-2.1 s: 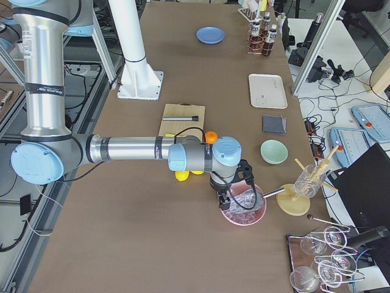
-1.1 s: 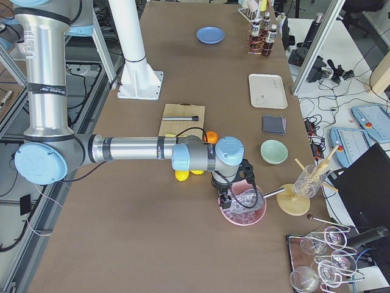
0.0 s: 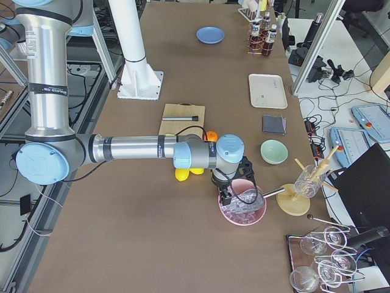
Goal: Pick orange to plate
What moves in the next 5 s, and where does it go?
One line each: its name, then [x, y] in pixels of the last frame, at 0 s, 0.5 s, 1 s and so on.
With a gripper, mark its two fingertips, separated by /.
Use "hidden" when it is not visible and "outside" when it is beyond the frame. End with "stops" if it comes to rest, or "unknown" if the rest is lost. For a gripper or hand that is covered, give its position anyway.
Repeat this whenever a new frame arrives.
blue plate: [210, 35] [210, 35] [210, 35] [210, 35] [210, 35] [210, 35] [213, 37] [215, 40] [215, 46] [211, 61] [208, 77]
left gripper: outside outside [213, 13]/[213, 11] [213, 19]/[213, 17] [213, 24]/[213, 22] [213, 29]/[213, 27] [214, 31]/[214, 29] [215, 32]/[215, 30] [215, 38]/[215, 36] [210, 53]/[210, 51] [206, 68]/[206, 66]
right gripper: [226, 204]/[223, 201] [225, 202]/[222, 198] [225, 200]/[222, 196] [224, 199]/[221, 195] [224, 198]/[221, 194] [223, 196]/[221, 192] [228, 179]/[226, 175] [233, 163]/[231, 159] [235, 150]/[233, 146] [230, 146]/[227, 141] [225, 143]/[222, 137]

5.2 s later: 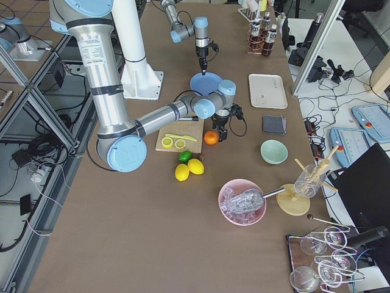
orange fruit: [211, 138] [211, 138] [211, 137] [212, 123] [213, 109] [214, 95] [206, 89] [202, 85] stops
left gripper: [204, 75]/[204, 73] [203, 76]/[203, 74] [203, 76]/[203, 74] [207, 67]/[207, 65] [210, 58]/[210, 56] [214, 50]/[214, 47] [219, 46]/[219, 43] [222, 43]/[222, 41] [222, 42]/[222, 40] [222, 30]/[222, 28] [222, 13]/[222, 12]
right gripper: [222, 141]/[219, 135] [220, 142]/[217, 135] [218, 142]/[215, 134] [218, 128]/[216, 120] [218, 113]/[216, 106] [218, 99]/[217, 93] [209, 93]/[208, 86] [204, 89]/[204, 83] [205, 90]/[205, 84] [217, 105]/[216, 101] [233, 126]/[231, 122]

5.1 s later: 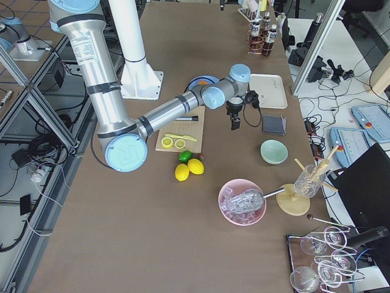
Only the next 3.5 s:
right gripper: [236, 129]/[234, 126] [229, 163]/[227, 160] [223, 197]/[221, 193] [220, 213]/[218, 210] stops

